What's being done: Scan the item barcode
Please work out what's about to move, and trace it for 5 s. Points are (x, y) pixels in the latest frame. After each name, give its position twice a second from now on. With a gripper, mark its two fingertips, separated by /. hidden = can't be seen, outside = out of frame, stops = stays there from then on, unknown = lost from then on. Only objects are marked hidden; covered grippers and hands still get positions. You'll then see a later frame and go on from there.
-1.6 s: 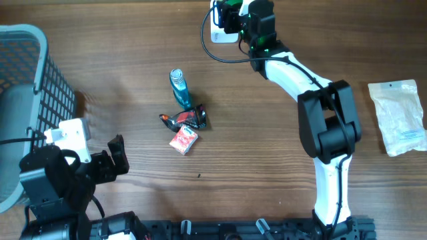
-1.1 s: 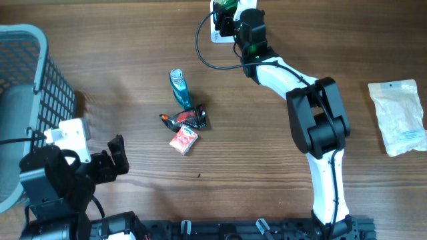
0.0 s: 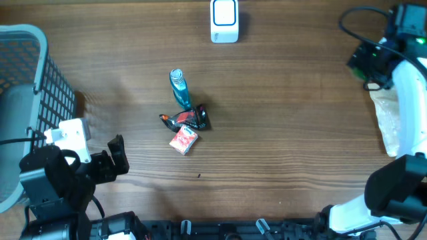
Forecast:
green-lidded jar: (360, 70) (368, 93) (375, 116) (393, 129) hidden (405, 128) stops
blue mouthwash bottle: (180, 90) (180, 90) (180, 90) (180, 90) (180, 90) (180, 90) (180, 90) (180, 90) (181, 92) (185, 96) (222, 99)
white plastic pouch: (398, 117) (399, 118) (400, 119) (418, 131) hidden (422, 134) stops
robot's right gripper: (353, 61)/(375, 75) (342, 103)/(360, 118) (370, 109)/(384, 127) (389, 114)/(400, 143) (365, 63)/(391, 89) (190, 60)/(221, 55) (163, 75)/(193, 62) (163, 88)/(191, 74) (170, 84)/(187, 75) (174, 85)/(185, 80) (212, 82)/(225, 78)

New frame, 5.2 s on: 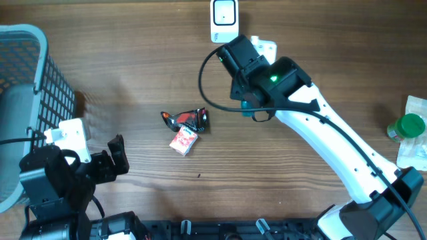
blue mouthwash bottle: (246, 100) (259, 123) hidden hidden (256, 101) (256, 101) (256, 101) (256, 101) (255, 98) (254, 95) (251, 76)
robot's right gripper: (245, 84)/(259, 86) (278, 111)/(284, 123) (273, 112)/(278, 126) (255, 86)/(269, 116) (245, 79)/(280, 93) (233, 77)/(264, 68) (239, 80)/(267, 71) (237, 76)/(258, 69) (238, 78)/(246, 75) (240, 65)/(248, 62) (247, 61)/(256, 59)

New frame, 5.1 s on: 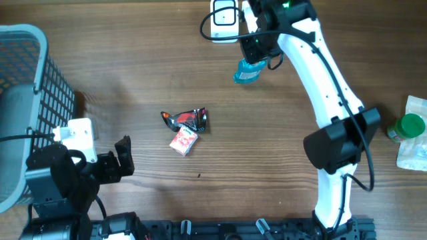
blue mouthwash bottle: (250, 69) (249, 73) (248, 78) (248, 78) (248, 78) (248, 78) (247, 78) (238, 79) (232, 71) stops
robot's right gripper: (249, 57)/(258, 54) (248, 55)/(257, 53) (242, 62)/(262, 59) (230, 60)/(264, 60) (233, 74)/(265, 80) (236, 77)/(268, 80) (240, 78)/(262, 79) (233, 71)/(251, 83) (231, 55)/(244, 75) (251, 62)/(279, 77) (207, 59)/(237, 48)

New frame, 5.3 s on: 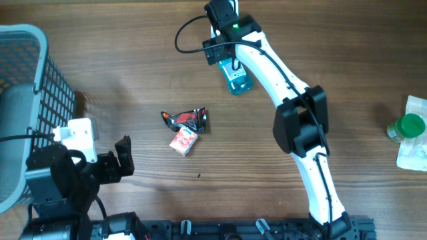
blue mouthwash bottle: (234, 71) (239, 79) (244, 87) (249, 95) (238, 118) (233, 128) (233, 129) (233, 129) (231, 125) (228, 108) (224, 83)
robot's right gripper: (213, 54)/(241, 44) (213, 63)/(239, 55) (220, 68)/(238, 62) (233, 85)/(254, 82) (223, 103)/(244, 103) (220, 107)/(251, 108) (206, 104)/(234, 94) (217, 106)/(234, 101) (222, 109)/(230, 107) (218, 86)/(227, 84) (213, 46)/(223, 44)

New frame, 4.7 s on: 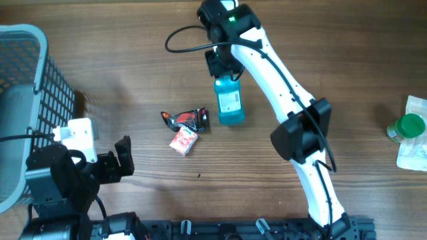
blue mouthwash bottle: (228, 97) (220, 71) (224, 85) hidden hidden hidden hidden hidden (225, 76) stops
robot's right gripper: (220, 73)/(229, 71) (213, 46)/(222, 44) (213, 56)/(222, 54) (240, 39)/(253, 40) (213, 63)/(223, 64) (226, 55)/(235, 56) (225, 53)/(236, 55) (215, 55)/(244, 59) (211, 50)/(246, 56) (221, 57)/(251, 73) (212, 63)/(241, 78)

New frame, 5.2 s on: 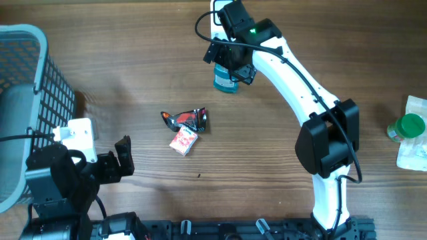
blue mouthwash bottle: (225, 76) (225, 76) (221, 64) (216, 51) (211, 39) (205, 19) (212, 1) (213, 11) (222, 17) (223, 20) (224, 23)
robot's right gripper: (210, 61)/(238, 75) (213, 68)/(235, 77) (215, 76)/(237, 84) (207, 75)/(227, 88) (207, 29)/(228, 30) outside (219, 2)/outside (219, 17)/(223, 0) (223, 22)/(227, 4) (223, 18)/(229, 0) (223, 22)/(226, 4)

